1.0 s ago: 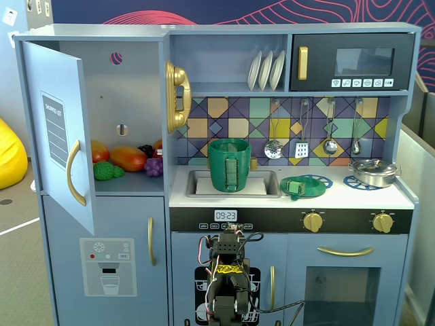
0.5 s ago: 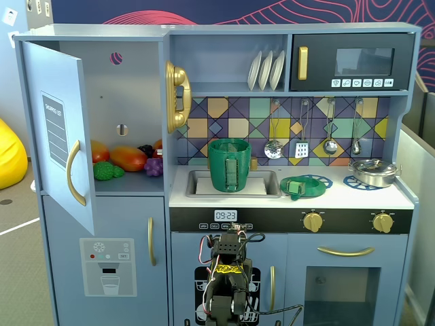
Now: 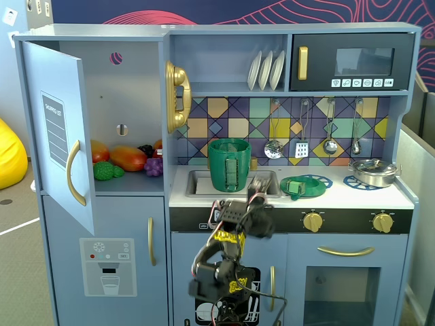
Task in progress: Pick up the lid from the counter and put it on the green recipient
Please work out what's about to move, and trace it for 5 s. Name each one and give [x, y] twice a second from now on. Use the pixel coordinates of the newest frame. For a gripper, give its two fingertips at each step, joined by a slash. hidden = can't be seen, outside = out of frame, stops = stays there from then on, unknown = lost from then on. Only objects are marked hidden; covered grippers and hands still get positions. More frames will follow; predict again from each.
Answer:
green round lid: [303, 187] [303, 187] [303, 187] [303, 187] [303, 187] [303, 187] [299, 176] [291, 148] [257, 130] [236, 131] [232, 139]
black robot gripper: [270, 209]/[262, 208] [294, 194]/[277, 188] [301, 194]/[285, 190] [307, 190]/[289, 185] [311, 187]/[296, 185] [307, 186]/[296, 184] [301, 174]/[292, 173] [292, 147]/[284, 145] [260, 129]/[252, 128] [241, 130]/[233, 130] [237, 138]/[229, 138]

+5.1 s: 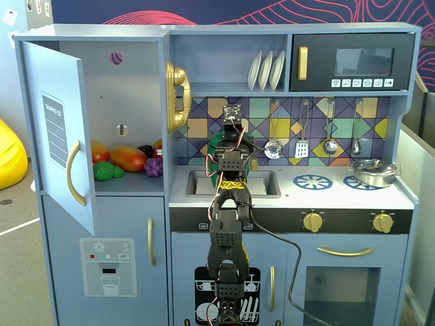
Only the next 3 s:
black robot gripper: [237, 139]/[228, 139] [238, 148]/[228, 148] [240, 156]/[228, 156] [242, 165]/[228, 164] [239, 194]/[228, 194] [236, 224]/[229, 223] [235, 241]/[229, 241]

